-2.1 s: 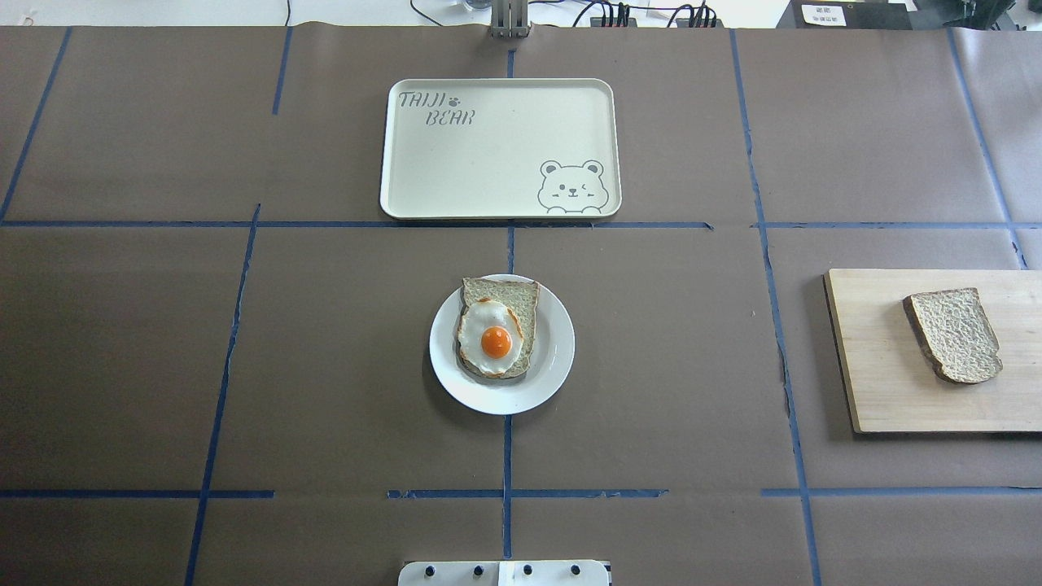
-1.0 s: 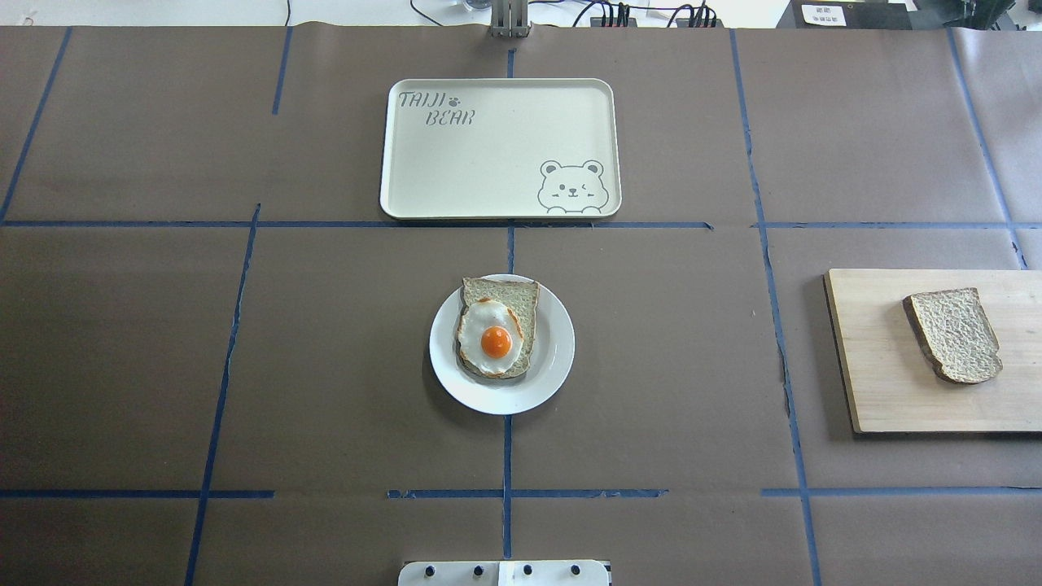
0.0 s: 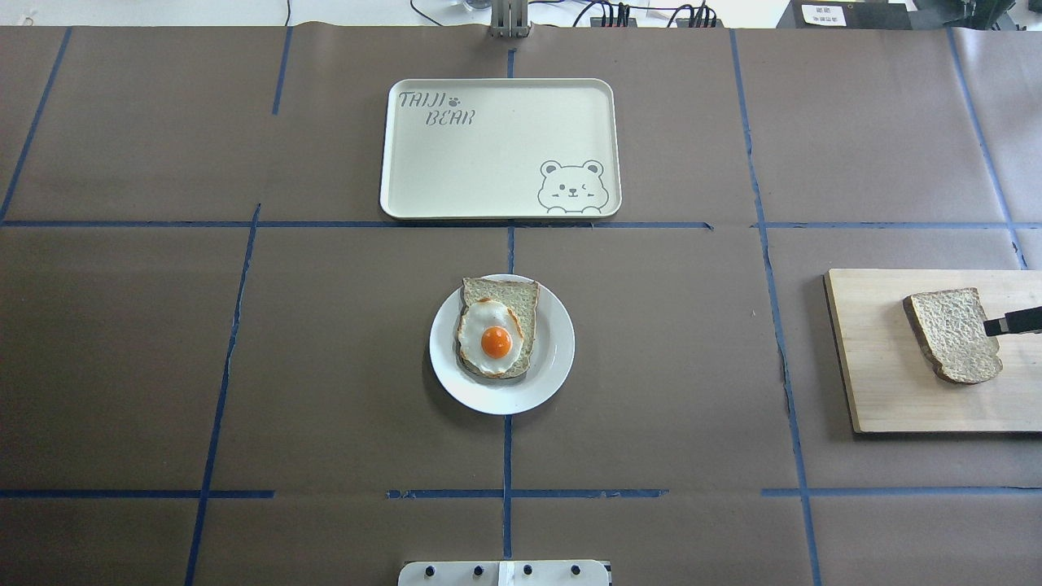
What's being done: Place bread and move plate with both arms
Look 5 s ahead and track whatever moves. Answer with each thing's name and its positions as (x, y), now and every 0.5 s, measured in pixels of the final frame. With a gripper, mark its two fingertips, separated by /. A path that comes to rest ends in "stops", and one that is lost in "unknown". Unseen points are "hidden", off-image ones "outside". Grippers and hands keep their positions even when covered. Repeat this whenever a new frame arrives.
plain bread slice: (952, 335) (952, 335) (952, 335) (942, 337) (939, 337) (935, 339) (918, 329) (858, 270) (732, 222) (595, 247) (513, 290)
robot's right gripper: (987, 328)/(1031, 325) (962, 336)/(1002, 334) (961, 338)/(996, 336) (969, 339)/(981, 339) (974, 339)/(977, 339) (974, 339)/(975, 339) (962, 333)/(963, 333) (914, 277)/(915, 277) (780, 211)/(781, 212) (622, 242)/(623, 243) (532, 303)/(533, 303)

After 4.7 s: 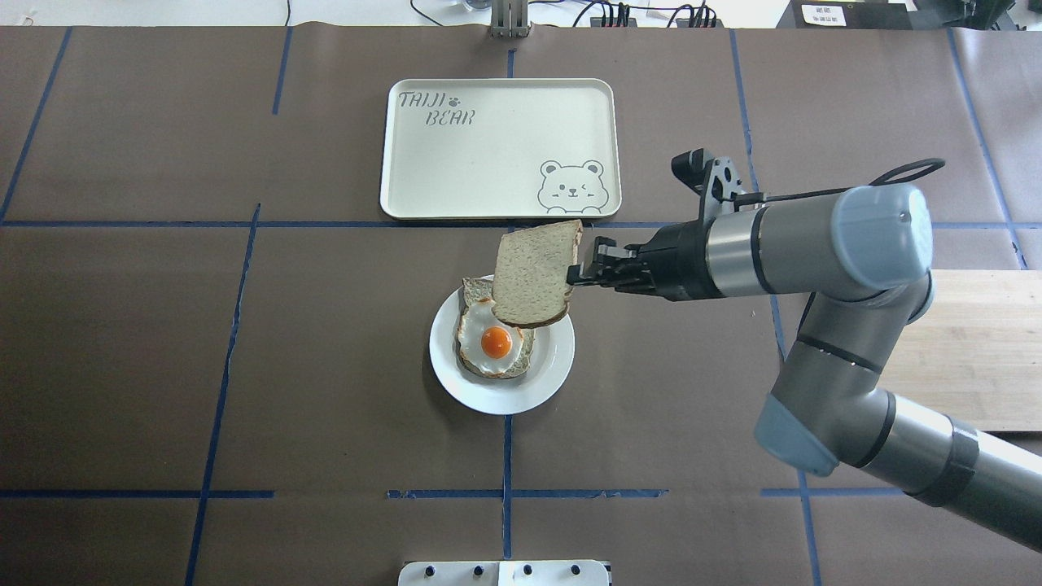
plain bread slice: (536, 273) (495, 303) (493, 314) (495, 320) stops
robot's left gripper: outside outside outside outside outside outside outside outside outside (2, 194)/(57, 208) (173, 254)/(217, 248)
robot's right gripper: (571, 275)/(572, 276) (518, 313)/(519, 313) (519, 320)/(520, 320) (524, 330)/(525, 330) (527, 336)/(528, 336) (542, 310)/(569, 316) (634, 242)/(692, 247) (811, 206)/(870, 195) outside outside outside

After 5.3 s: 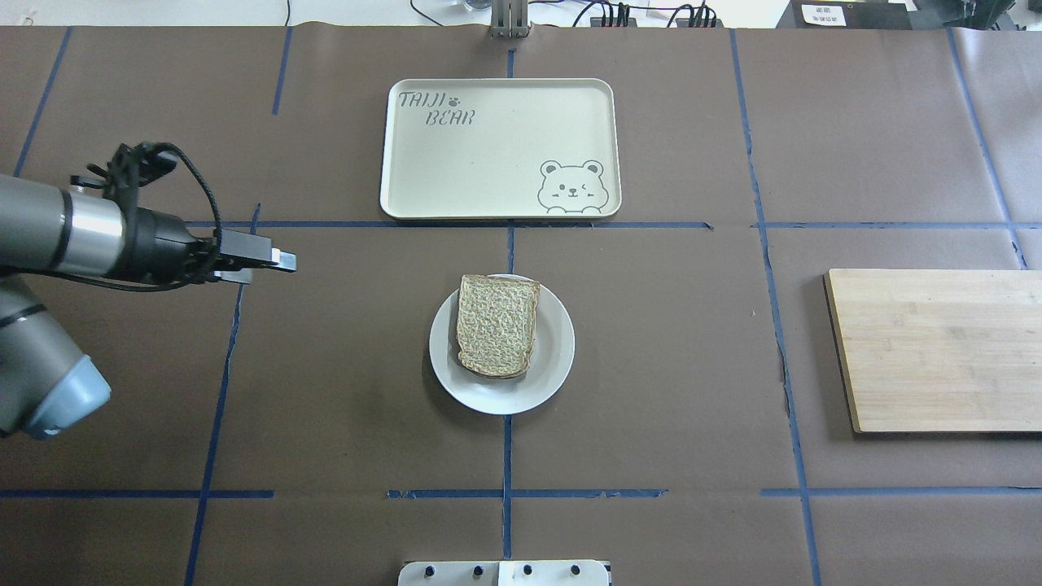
plain bread slice: (497, 326) (497, 326) (497, 326) (500, 324) (502, 324) (502, 324) (506, 320) (513, 304) (505, 237) (490, 174) (484, 124)
white round plate: (502, 343) (502, 343) (502, 343) (505, 343) (506, 343) (506, 343) (511, 341) (518, 324) (518, 260) (506, 196) (499, 144)
bread slice with egg topping: (497, 329) (497, 329) (497, 329) (500, 329) (502, 329) (502, 329) (506, 327) (512, 313) (508, 250) (495, 189) (489, 139)
robot's left gripper: (256, 275)/(297, 263) (372, 317)/(404, 298) (417, 349)/(445, 332) (429, 348)/(454, 334) (437, 345)/(450, 338) (445, 344)/(457, 337) (453, 340)/(454, 339) (459, 330)/(460, 329) (468, 276)/(468, 275) (448, 197)/(449, 195) (450, 142)/(450, 140)

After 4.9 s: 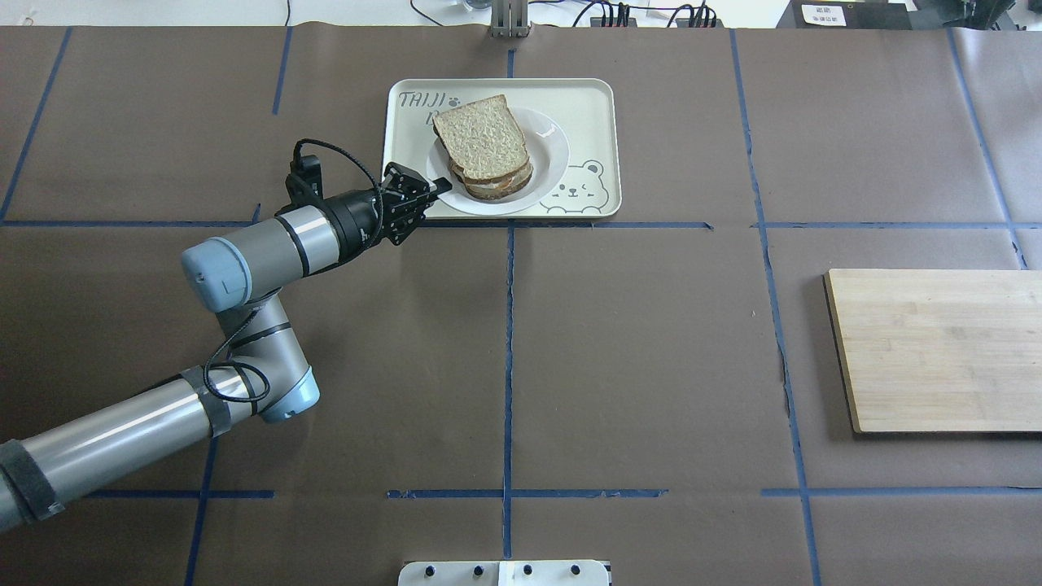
plain bread slice: (480, 138) (491, 97) (487, 113) (482, 120) stops
white round plate: (497, 158) (502, 118) (496, 134) (490, 140) stops
bread slice with egg topping: (487, 153) (493, 113) (488, 127) stops
robot's left gripper: (450, 153)/(450, 151) (456, 136)/(457, 134) (448, 148)/(449, 146) (433, 159)/(452, 136) (399, 141)/(439, 111) (313, 136)/(367, 129) (126, 109)/(189, 130) outside outside outside outside

